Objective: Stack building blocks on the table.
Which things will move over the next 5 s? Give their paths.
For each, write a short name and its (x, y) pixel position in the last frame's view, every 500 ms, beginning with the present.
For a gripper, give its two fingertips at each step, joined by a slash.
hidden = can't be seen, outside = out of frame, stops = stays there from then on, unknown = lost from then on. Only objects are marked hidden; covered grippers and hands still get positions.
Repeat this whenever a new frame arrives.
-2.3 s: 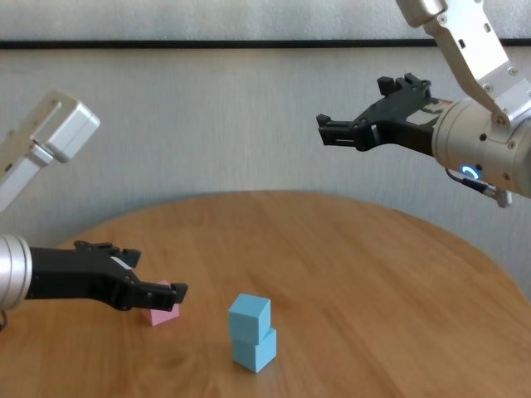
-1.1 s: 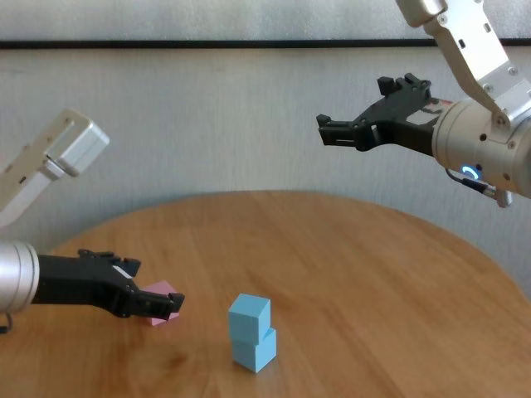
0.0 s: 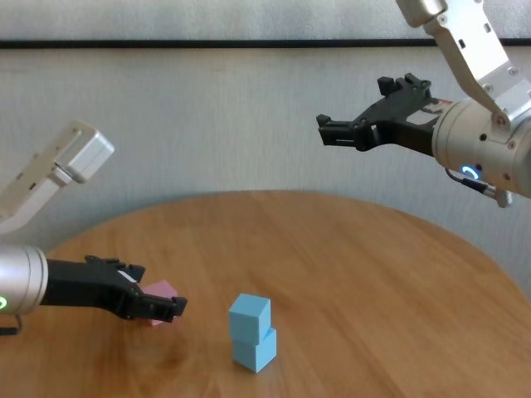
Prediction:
pink cube: (159, 303) (159, 303) (159, 303) (158, 301) (153, 298) (138, 277) (129, 230) (188, 203) (219, 219) (238, 243) (255, 264)
robot's left gripper: (143, 268)/(182, 298) (142, 271)/(181, 301) (145, 274)/(179, 299) (151, 278)/(173, 294) (149, 276)/(165, 288) (131, 255)/(147, 267) (141, 209)/(157, 221) (191, 185)/(207, 196) (220, 198)/(237, 209) (240, 222)/(258, 233) (256, 245)/(273, 257)

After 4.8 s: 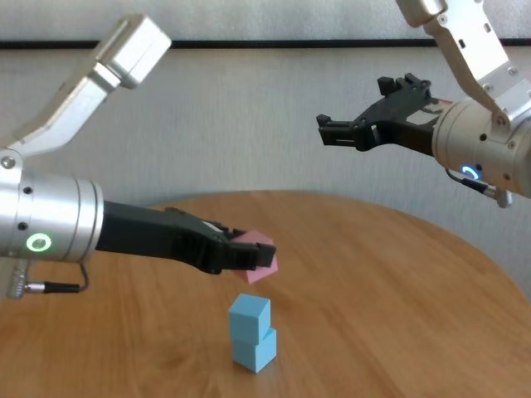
pink cube: (253, 256) (258, 276) (254, 281) (255, 285) (255, 288) (251, 287) stops
robot's left gripper: (251, 237)/(269, 249) (258, 253)/(275, 266) (257, 258)/(273, 272) (257, 264)/(273, 277) (256, 268)/(273, 281) (253, 267)/(269, 280) (251, 266)/(267, 279) (253, 265)/(269, 279) (253, 264)/(271, 280) (248, 259)/(278, 285) (238, 251)/(277, 287)

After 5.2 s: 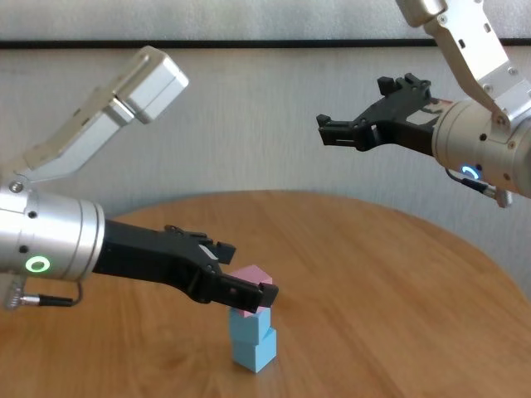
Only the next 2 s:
robot's left gripper: (234, 249)/(272, 287) (179, 177)/(223, 210) (99, 110)/(158, 134) (91, 115)/(152, 140) (87, 116)/(149, 141)

